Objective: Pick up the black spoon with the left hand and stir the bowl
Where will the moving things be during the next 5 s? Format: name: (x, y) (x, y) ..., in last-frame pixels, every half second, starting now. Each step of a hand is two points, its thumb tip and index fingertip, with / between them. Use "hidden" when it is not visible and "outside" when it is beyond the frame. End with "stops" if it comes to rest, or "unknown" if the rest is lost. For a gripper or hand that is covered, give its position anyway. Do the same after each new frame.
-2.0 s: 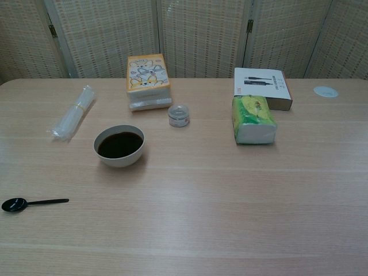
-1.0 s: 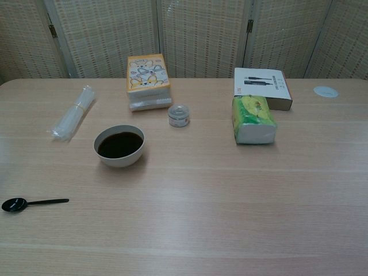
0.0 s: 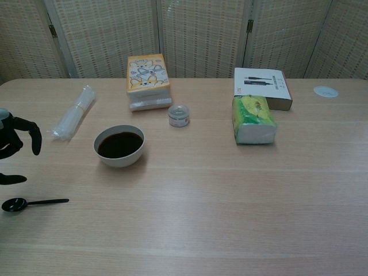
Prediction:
black plastic spoon: (33, 204) (33, 204) (33, 204) (33, 204) (33, 204) (33, 204) (33, 205) (32, 199) (31, 184) (36, 158) (70, 124)
left robot hand: (25, 179)/(36, 154) (40, 199)/(48, 177) (57, 198)/(62, 187) (55, 204)/(60, 193) (52, 205)/(56, 195) (53, 208)/(57, 200) (56, 206)/(57, 200) (54, 200)/(52, 195) (51, 184)/(48, 180) (54, 154)/(50, 150) (85, 118)/(80, 114)

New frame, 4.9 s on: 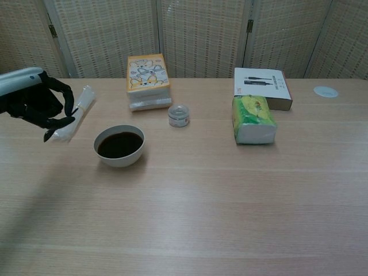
black plastic spoon: (59, 125) (114, 121) (130, 134) (128, 140) (121, 140) (133, 144) (123, 141) (121, 145) (126, 143) (124, 144) (123, 142)
left robot hand: (74, 118)/(69, 114) (129, 114)/(124, 111) (145, 129)/(141, 125) (145, 133)/(141, 129) (138, 133)/(134, 130) (151, 138)/(147, 135) (139, 134)/(135, 131) (138, 139)/(134, 135) (143, 136)/(139, 133) (140, 137)/(137, 134) (140, 136)/(136, 132)

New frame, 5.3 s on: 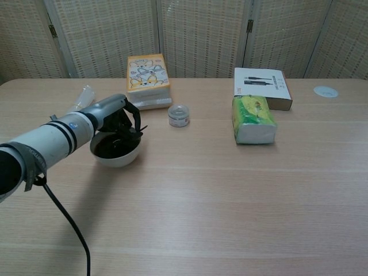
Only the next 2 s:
black plastic spoon: (125, 140) (121, 142) (122, 142) (116, 139) (116, 142)
left robot hand: (141, 133)/(137, 130) (138, 135)/(134, 132) (139, 136)/(135, 132) (132, 132)/(128, 129) (123, 134)/(124, 108)

